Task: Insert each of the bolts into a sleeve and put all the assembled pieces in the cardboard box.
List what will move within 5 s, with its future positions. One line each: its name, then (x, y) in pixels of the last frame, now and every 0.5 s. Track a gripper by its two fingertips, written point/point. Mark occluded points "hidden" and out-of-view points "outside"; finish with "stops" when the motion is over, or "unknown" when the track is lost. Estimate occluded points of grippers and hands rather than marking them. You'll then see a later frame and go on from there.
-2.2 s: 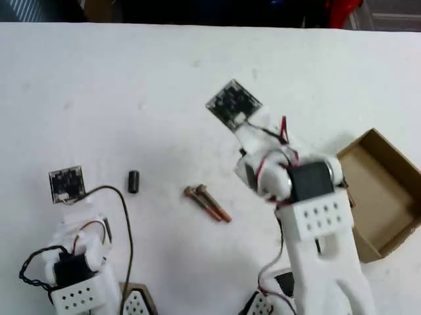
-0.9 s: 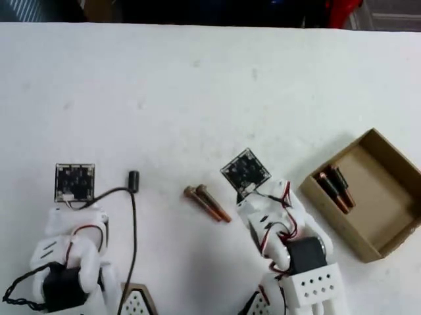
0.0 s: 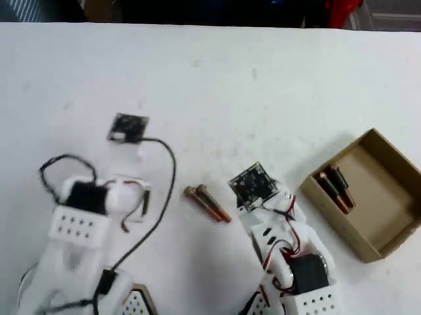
copper bolt: (203, 203) (203, 203) (203, 203) (203, 203) (203, 203) (222, 196) (227, 194) (227, 194) (222, 195) (218, 195) (205, 201)
copper bolt: (213, 203) (213, 203) (213, 203) (213, 203) (213, 203) (231, 195) (237, 192) stops
left gripper: (129, 188)/(135, 189) (161, 197)/(169, 199) (178, 196)/(186, 198) (186, 193)/(194, 195) (186, 194)/(197, 193) (198, 191)/(216, 186) (205, 188)/(228, 182) (207, 186)/(231, 177) (207, 186)/(227, 179) (207, 187)/(219, 182) (196, 191)/(207, 188)
right gripper: (243, 190)/(253, 184) (250, 184)/(260, 179) stops

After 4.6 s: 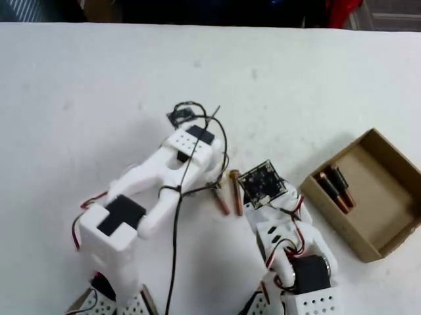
copper bolt: (218, 196) (201, 202) (196, 197) (191, 191) (167, 175) (155, 170) (145, 174) (137, 169) (131, 150) (133, 139) (149, 141)
black sleeve: hidden hidden hidden hidden hidden (225, 185) (203, 185) (187, 184) (183, 179) stops
left gripper: (207, 187)/(218, 182) (193, 192)/(204, 189) (190, 185)/(201, 184) (187, 178)/(198, 179) (165, 163)/(175, 165) (154, 157)/(164, 161) (144, 158)/(155, 161) (133, 151)/(146, 153) (123, 132)/(137, 133) (123, 121)/(138, 122) (139, 124)/(155, 126)
right gripper: (250, 184)/(260, 179) (250, 184)/(260, 179) (249, 185)/(259, 180) (247, 186)/(257, 180) (234, 187)/(244, 181) (217, 186)/(227, 178) (194, 185)/(204, 175) (177, 184)/(188, 173) (173, 179)/(185, 167) (171, 176)/(183, 164) (172, 176)/(184, 164)

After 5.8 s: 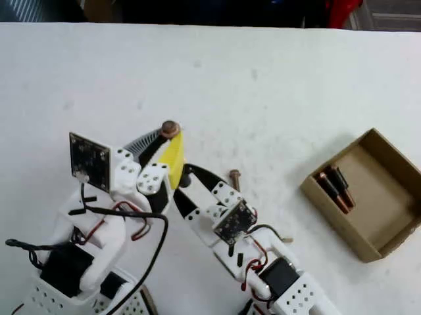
copper bolt: (174, 145) (174, 146) (170, 148) (173, 149) (176, 153) (180, 167) (180, 171) (189, 177) (195, 181) (199, 183) (265, 163)
black sleeve: (183, 176) (184, 174) (185, 173) (185, 173) (185, 174) (183, 175) (183, 175) (187, 173) (192, 176) (197, 180) (265, 161)
left gripper: (164, 129)/(181, 131) (163, 131)/(181, 133) (156, 135)/(174, 138) (160, 135)/(178, 137) (166, 138)/(183, 141) (169, 153)/(185, 156) (167, 157)/(188, 161) (172, 155)/(219, 174) (136, 155)/(168, 167) (91, 155)/(95, 155) (99, 177)/(103, 177)
right gripper: (173, 176)/(185, 164) (174, 173)/(186, 162) (175, 172)/(187, 161) (175, 172)/(187, 161) (175, 172)/(187, 161) (173, 175)/(185, 163) (174, 175)/(185, 164) (177, 172)/(192, 160) (183, 174)/(198, 163) (189, 179)/(203, 169) (255, 156)/(273, 150)

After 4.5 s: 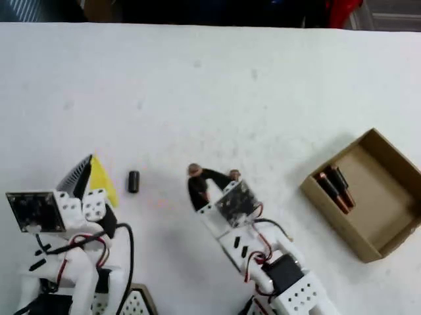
copper bolt: (199, 183) (265, 163) (304, 148) (339, 147) hidden hidden hidden (351, 184) stops
black sleeve: (197, 180) (265, 161) (303, 143) hidden hidden hidden hidden hidden hidden (348, 177) (348, 177)
left gripper: (91, 155)/(95, 155) (99, 177)/(103, 177) (111, 192)/(115, 192) (113, 199)/(118, 199) (114, 201)/(119, 201) (113, 201)/(118, 201) (109, 202)/(115, 202) (104, 203)/(109, 203) (90, 207)/(95, 207) (81, 210)/(86, 209) (79, 211)/(85, 210)
right gripper: (189, 179)/(203, 169) (255, 156)/(273, 150) (294, 140)/(311, 135) (332, 140)/(346, 137) (348, 169)/(359, 166) (340, 176)/(353, 170) (330, 164)/(346, 157) (308, 156)/(327, 148) (237, 163)/(256, 154) (177, 165)/(196, 156) (141, 166)/(160, 162)

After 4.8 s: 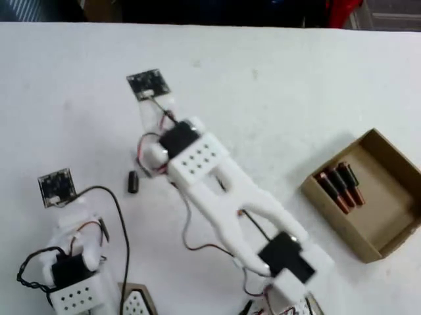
black sleeve: (134, 182) (134, 182) (133, 182) (135, 181) (147, 179) (163, 171) (188, 141) hidden hidden hidden hidden
left gripper: (80, 211)/(86, 209) (78, 211)/(84, 210) (77, 211)/(83, 210) (77, 211)/(82, 210) (77, 211)/(82, 210) (77, 211)/(82, 210) (77, 211)/(82, 210) (77, 211)/(82, 210) (80, 211)/(85, 209) (84, 209)/(90, 208) (90, 206)/(95, 205)
right gripper: (151, 161)/(170, 155) (127, 174)/(146, 173) (126, 178)/(142, 178) (128, 179)/(141, 179) (141, 176)/(152, 176) (157, 169)/(168, 167) (182, 140)/(193, 136) (202, 122)/(213, 116) (232, 137)/(244, 131) (260, 157)/(272, 151) (264, 169)/(276, 163)

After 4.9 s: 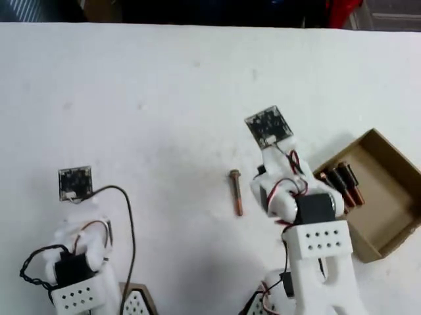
left gripper: (90, 207)/(95, 207) (90, 200)/(95, 199) (80, 190)/(85, 189) (99, 186)/(104, 186) (121, 182)/(129, 183) (158, 185)/(170, 188) (201, 184)/(215, 187) (223, 178)/(243, 179) (227, 177)/(250, 175) (227, 179)/(253, 174) (228, 179)/(254, 174)
right gripper: (264, 167)/(276, 161) (262, 177)/(274, 171) (268, 180)/(279, 176) (268, 181)/(279, 177) (273, 180)/(285, 177) (285, 181)/(297, 179) (292, 183)/(304, 181) (296, 183)/(308, 182) stops

